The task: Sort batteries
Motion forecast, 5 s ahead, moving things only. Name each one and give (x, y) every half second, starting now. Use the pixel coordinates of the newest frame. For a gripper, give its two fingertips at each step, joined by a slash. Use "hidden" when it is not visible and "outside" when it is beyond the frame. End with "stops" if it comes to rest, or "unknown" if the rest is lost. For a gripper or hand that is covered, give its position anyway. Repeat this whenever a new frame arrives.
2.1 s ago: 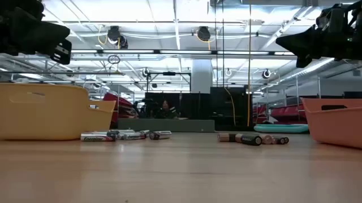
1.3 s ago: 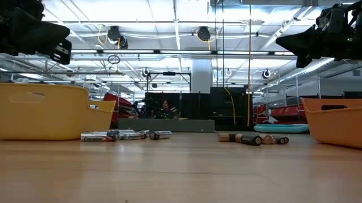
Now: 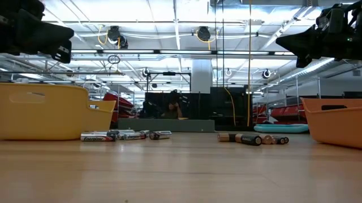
yellow plastic basket: (53, 111) (53, 111) (53, 111) (53, 111) (53, 111) (51, 111) (47, 111) (43, 112) stops
robot's left gripper: (74, 35)/(72, 33) (77, 30)/(75, 29) (88, 30)/(87, 29) (92, 38)/(92, 37) (96, 60)/(95, 59) (91, 101)/(91, 101) (37, 134)/(37, 134) (24, 127)/(24, 128) (98, 87)/(98, 87) (126, 112)/(125, 115) (127, 134)/(126, 136)
robot's right gripper: (276, 40)/(276, 40) (276, 40)/(276, 40) (277, 35)/(277, 35) (272, 50)/(272, 50) (257, 60)/(257, 61) (237, 65)/(237, 66) (230, 71)/(230, 72) (229, 70)/(229, 71) (229, 74)/(229, 75) (225, 87)/(226, 88) (227, 86)/(227, 86)

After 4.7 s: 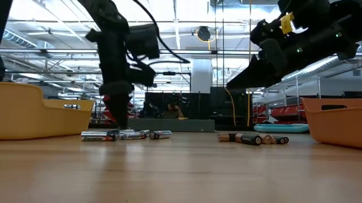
silver Energizer battery: (98, 138) (98, 138) (98, 138) (98, 138) (98, 138) (98, 138) (98, 138) (100, 137) (82, 107) hidden hidden
robot's left gripper: (125, 127)/(124, 130) (124, 141)/(123, 141) (109, 96)/(109, 95) (40, 127)/(39, 127) (75, 93)/(74, 94) (105, 109)/(102, 107) (104, 128)/(98, 128) (102, 148)/(100, 149) (96, 102)/(94, 101) (43, 109)/(42, 110) (78, 97)/(77, 94)

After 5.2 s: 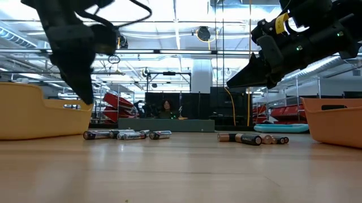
silver Energizer battery: (98, 135) (98, 135) (94, 133) (76, 118) (51, 89) hidden hidden hidden hidden hidden hidden
silver Energizer battery: (117, 133) (117, 133) (118, 133) (119, 133) (119, 133) (119, 133) (119, 133) (119, 133) (119, 133) (104, 105) hidden
robot's left gripper: (91, 106)/(92, 103) (100, 131)/(100, 132) (93, 146)/(92, 147) (89, 109)/(88, 109) (41, 108)/(41, 109) (77, 87)/(77, 91) (121, 106)/(122, 110) (121, 123)/(123, 126) (119, 138)/(119, 141) (98, 108)/(98, 109) (47, 108)/(45, 113)
robot's right gripper: (227, 84)/(227, 85) (227, 85)/(227, 85) (226, 84)/(227, 85) (227, 82)/(227, 83) (226, 77)/(227, 78) (226, 75)/(226, 76) (227, 72)/(228, 73) (230, 70)/(231, 71) (230, 69)/(231, 71) (232, 74)/(232, 75) (232, 77)/(232, 78)

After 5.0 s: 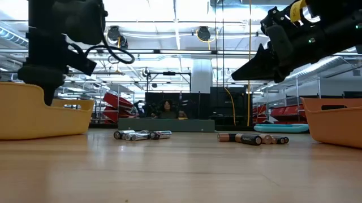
silver Energizer battery: (124, 134) (124, 134) (124, 134) (124, 134) (124, 134) (128, 135) (130, 135) (118, 115) hidden hidden hidden
silver Energizer battery: (160, 135) (160, 135) (160, 135) (160, 135) (160, 135) (161, 135) (166, 135) (176, 136) (186, 136) (197, 137) (206, 138)
silver Energizer battery: (143, 134) (143, 134) (143, 134) (143, 134) (143, 134) (147, 134) (151, 134) stops
robot's left gripper: (47, 108)/(45, 113) (105, 94)/(102, 96) (128, 115)/(112, 119) (133, 127)/(111, 134) (132, 136)/(110, 141) (132, 136)/(118, 139) (129, 137)/(117, 139) (122, 120)/(112, 122) (58, 89)/(50, 86) (39, 103)/(30, 109) (45, 100)/(32, 107)
robot's right gripper: (232, 77)/(232, 78) (231, 76)/(232, 77) (233, 75)/(233, 76) (233, 75)/(234, 76) (233, 75)/(234, 76) (233, 75)/(234, 76) (232, 76)/(232, 77) (223, 80)/(223, 81) (197, 94)/(197, 94) (198, 97)/(198, 97) (200, 99)/(200, 99)

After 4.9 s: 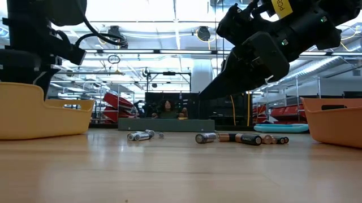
silver Energizer battery: (206, 138) (209, 138) (209, 138) (209, 138) (208, 138) (206, 138) (167, 103) (162, 69) (165, 55) (167, 52) (167, 52)
robot's left gripper: (42, 102)/(28, 110) (86, 82)/(76, 82) (120, 72)/(111, 71) (118, 77)/(111, 72) (115, 84)/(107, 82) (113, 88)/(103, 86) (130, 95)/(121, 105) (158, 70)/(155, 91) (166, 52)/(167, 73) (168, 45)/(169, 67) (170, 41)/(172, 62)
robot's right gripper: (199, 98)/(199, 98) (213, 103)/(209, 101) (221, 117)/(211, 114) (218, 136)/(208, 132) (213, 137)/(203, 133) (208, 151)/(207, 151) (163, 103)/(164, 103) (162, 68)/(163, 69) (164, 55)/(164, 56) stops

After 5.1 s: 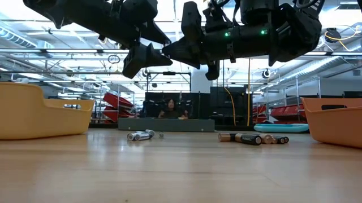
silver Energizer battery: (167, 52) (167, 53) (167, 55) (164, 59) (158, 67) (88, 82) (53, 95) hidden hidden hidden hidden
robot's left gripper: (171, 42)/(172, 61) (172, 44)/(172, 60) (171, 46)/(172, 62) (170, 50)/(171, 65) (161, 62)/(161, 76) (103, 71)/(104, 70) (50, 96)/(53, 95) (49, 99)/(51, 98) (98, 95)/(98, 92) (129, 106)/(128, 103) (148, 118)/(150, 118)
robot's right gripper: (165, 52)/(166, 53) (165, 53)/(166, 54) (164, 56)/(166, 58) (162, 57)/(168, 64) (169, 51)/(175, 58) (185, 80)/(191, 85) (177, 80)/(181, 85) (177, 79)/(181, 84) (180, 86)/(184, 90) (186, 96)/(189, 100) (198, 107)/(203, 107)

